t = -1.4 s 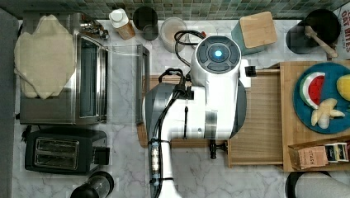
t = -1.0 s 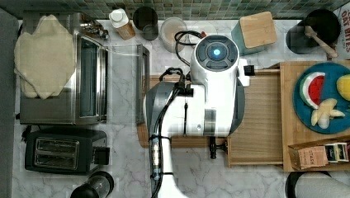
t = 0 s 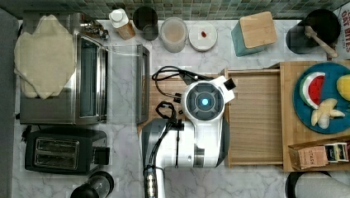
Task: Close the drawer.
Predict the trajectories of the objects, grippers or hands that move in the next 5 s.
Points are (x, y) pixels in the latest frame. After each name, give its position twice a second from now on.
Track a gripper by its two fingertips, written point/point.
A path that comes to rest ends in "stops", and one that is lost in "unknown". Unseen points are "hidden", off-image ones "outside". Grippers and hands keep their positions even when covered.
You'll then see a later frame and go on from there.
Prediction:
wooden drawer with black knobs: (254, 117) (254, 117) (254, 117) (254, 117) (254, 117) (256, 117) (261, 117) (283, 116) (304, 116) (308, 116) (308, 116)
gripper: (197, 104)/(192, 103) (194, 104)/(189, 103) (193, 116)/(188, 115) (196, 115)/(191, 115) (201, 116)/(197, 115) (209, 120)/(205, 119) (216, 116)/(212, 116) (238, 115)/(233, 115) (262, 114)/(257, 113) stops

